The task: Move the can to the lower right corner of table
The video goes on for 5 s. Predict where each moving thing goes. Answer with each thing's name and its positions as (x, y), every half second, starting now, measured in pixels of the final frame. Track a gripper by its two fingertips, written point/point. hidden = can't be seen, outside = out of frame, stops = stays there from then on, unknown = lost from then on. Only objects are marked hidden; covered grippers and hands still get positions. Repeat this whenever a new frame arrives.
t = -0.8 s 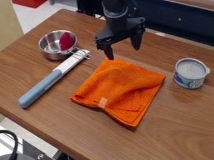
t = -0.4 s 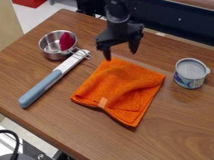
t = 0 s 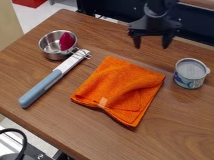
tuna can with grey lid: (190, 73) (190, 73) (190, 74) (190, 74) (185, 83) (180, 93) (174, 103) (167, 115) (159, 130) (156, 141) (151, 148)
black robot gripper: (137, 48)/(165, 48) (162, 46)/(188, 51) (178, 49)/(204, 57) (183, 58)/(208, 68) (179, 67)/(204, 79) (172, 76)/(199, 89) (166, 86)/(194, 99) (159, 97)/(188, 112) (151, 111)/(181, 126) (147, 120)/(177, 137) (143, 127)/(174, 145)

